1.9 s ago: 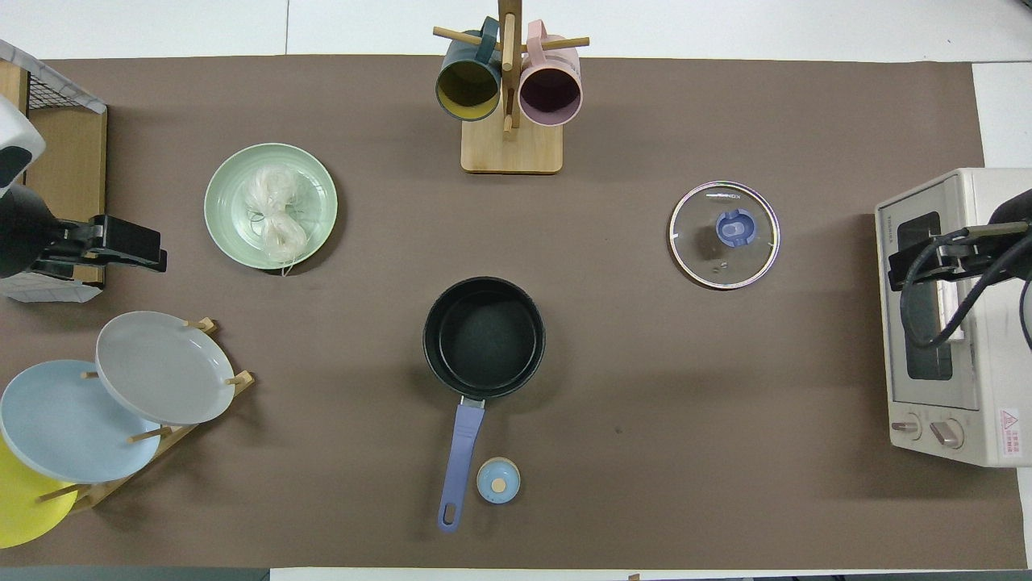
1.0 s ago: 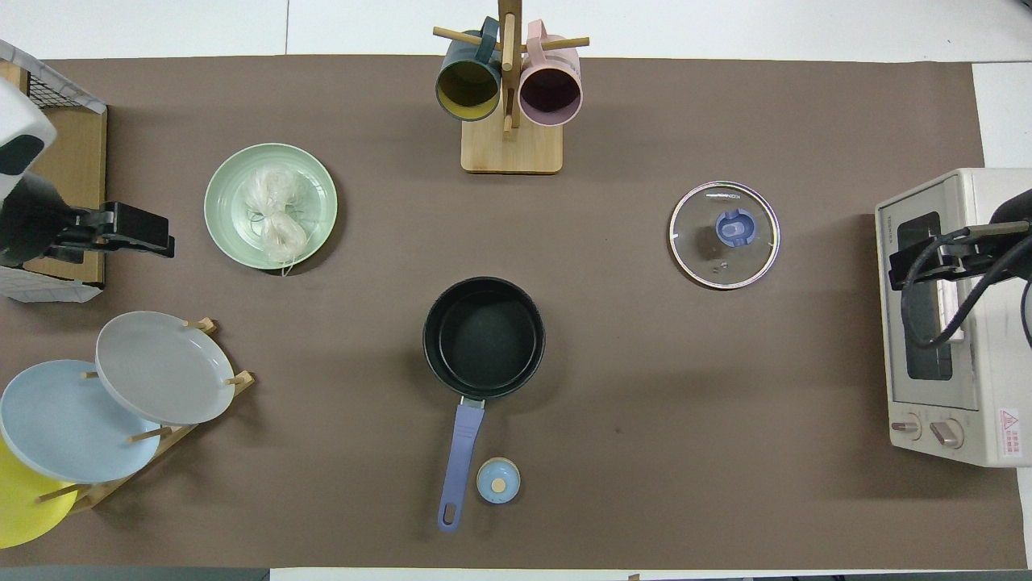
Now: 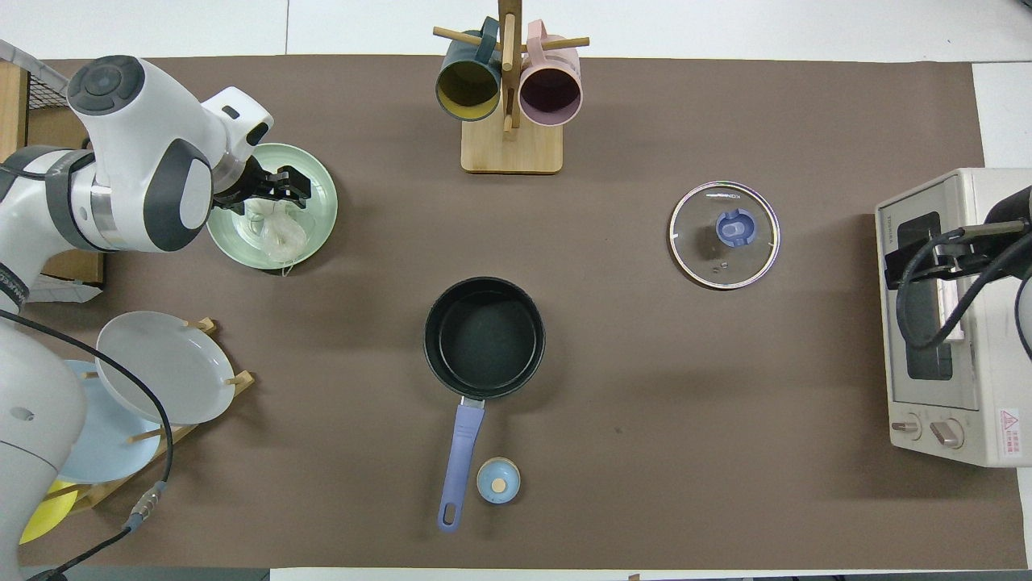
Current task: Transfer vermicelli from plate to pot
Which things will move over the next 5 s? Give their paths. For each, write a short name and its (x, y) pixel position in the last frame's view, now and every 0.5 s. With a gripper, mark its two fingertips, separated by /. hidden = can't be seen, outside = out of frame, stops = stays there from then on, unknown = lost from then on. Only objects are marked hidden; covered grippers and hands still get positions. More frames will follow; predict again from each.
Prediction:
white vermicelli bundle: (274, 211) (274, 210) (286, 204) (396, 296) (465, 340) (485, 345) stops
glass lid with blue knob: (724, 234) (724, 234) (724, 234) (724, 234) (724, 234) (724, 234) (724, 234) (727, 232) (714, 232) (669, 238) (579, 269)
robot's left gripper: (298, 200)/(241, 206) (284, 210)/(259, 212) (272, 190)/(256, 194) (391, 284)/(371, 292) (484, 351)/(467, 356) (490, 338)/(474, 344) (495, 331)/(474, 338) (378, 277)/(298, 303) (127, 258)/(43, 268) (144, 263)/(64, 272) (142, 266)/(58, 272)
robot's right gripper: (983, 273)/(894, 279) (943, 253)/(859, 262) (851, 219)/(779, 231) (802, 215)/(739, 226) (770, 221)/(714, 231) (760, 221)/(706, 232) (756, 225)/(709, 236) (745, 227)/(713, 237) (740, 221)/(706, 232) (700, 227)/(664, 237) (596, 268)/(555, 272)

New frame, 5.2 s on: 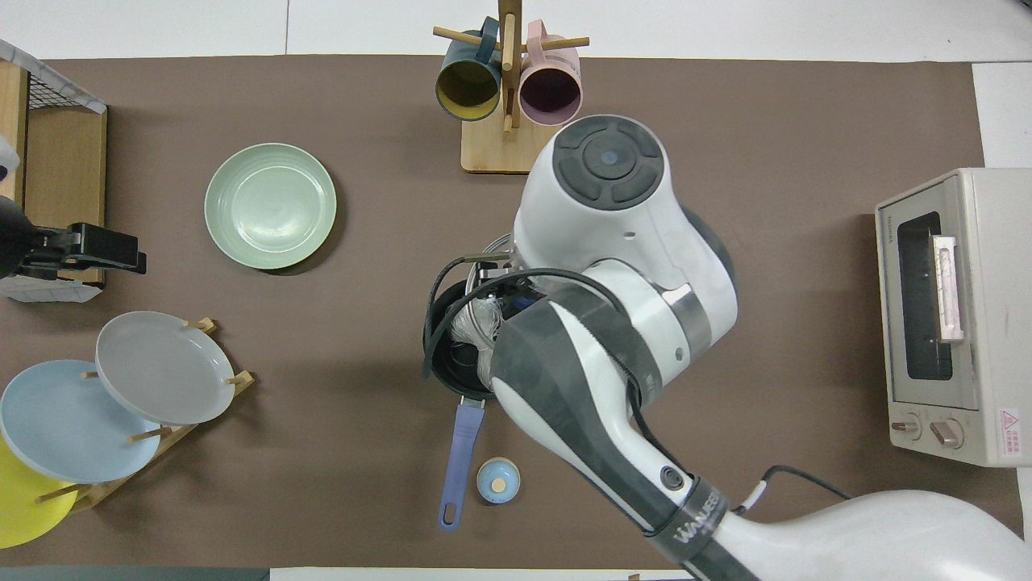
glass lid with blue knob: (529, 292) (492, 330) (479, 349) (480, 355) (479, 351) (477, 345) (476, 340) (478, 337) stops
robot's right gripper: (554, 294)/(511, 295) (503, 331)/(459, 331) (493, 349)/(452, 349) (493, 353)/(453, 351) (493, 348)/(453, 347) (492, 342)/(452, 341) (500, 338)/(460, 336) (502, 337)/(461, 335) stops

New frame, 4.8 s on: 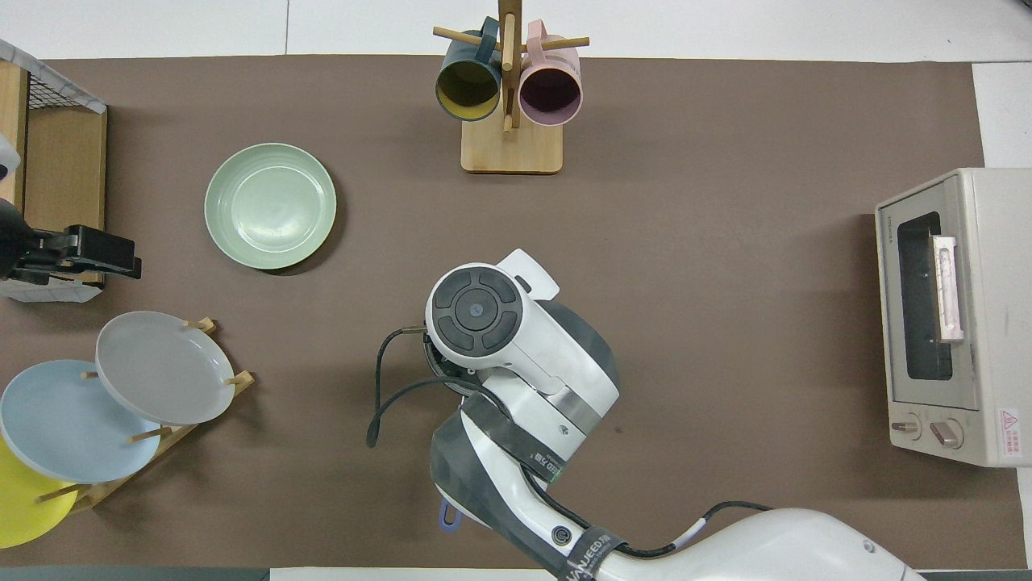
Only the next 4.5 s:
robot's right gripper: (507, 335)/(466, 335) (519, 335)/(458, 334) (522, 317)/(457, 315) (613, 285)/(538, 287) (805, 251)/(719, 258) (915, 243)/(828, 249) (941, 247)/(855, 256) (955, 248)/(871, 258) (958, 251)/(874, 260) (971, 261)/(885, 271)

